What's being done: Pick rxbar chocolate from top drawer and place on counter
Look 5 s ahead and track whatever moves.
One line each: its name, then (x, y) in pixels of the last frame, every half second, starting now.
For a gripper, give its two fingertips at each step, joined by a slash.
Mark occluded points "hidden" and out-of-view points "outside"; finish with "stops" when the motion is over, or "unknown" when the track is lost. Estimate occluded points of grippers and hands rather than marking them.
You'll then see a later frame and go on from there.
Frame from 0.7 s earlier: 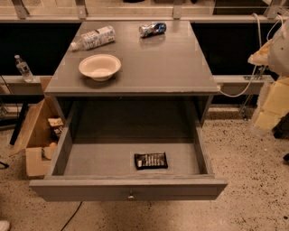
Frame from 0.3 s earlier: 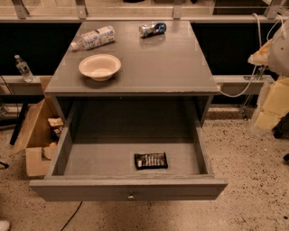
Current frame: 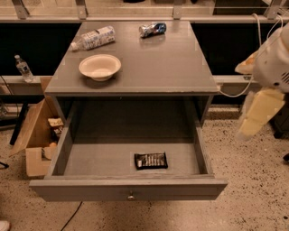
black rxbar chocolate bar: (151, 161) (151, 161) (151, 161) (151, 161) (151, 161) (151, 161) (151, 161) (151, 161) (152, 159) (153, 157) (162, 150)
robot gripper with yellow fingers: (242, 138)/(235, 69) (216, 149)/(211, 88) (201, 157)/(197, 101) (187, 161)/(186, 110) (172, 163)/(172, 117) (162, 167)/(164, 123) (156, 170)/(158, 129) (151, 173)/(154, 133) (149, 169)/(151, 141) (148, 163)/(150, 147) (156, 156)/(158, 141)

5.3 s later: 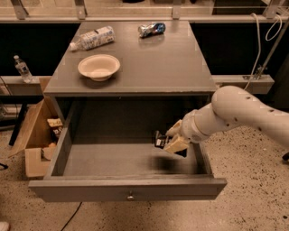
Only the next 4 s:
black rxbar chocolate bar: (171, 144) (176, 130) (181, 116) (182, 98) (176, 74) (172, 57) (169, 53) (167, 50) (162, 60)
robot gripper with yellow fingers: (165, 150)/(166, 134) (170, 137)/(171, 120) (174, 123)/(175, 106) (175, 106)/(177, 89) (170, 81)/(171, 65) (165, 63)/(167, 49) (162, 58)/(165, 47) (160, 54)/(162, 45) (159, 57)/(171, 35)

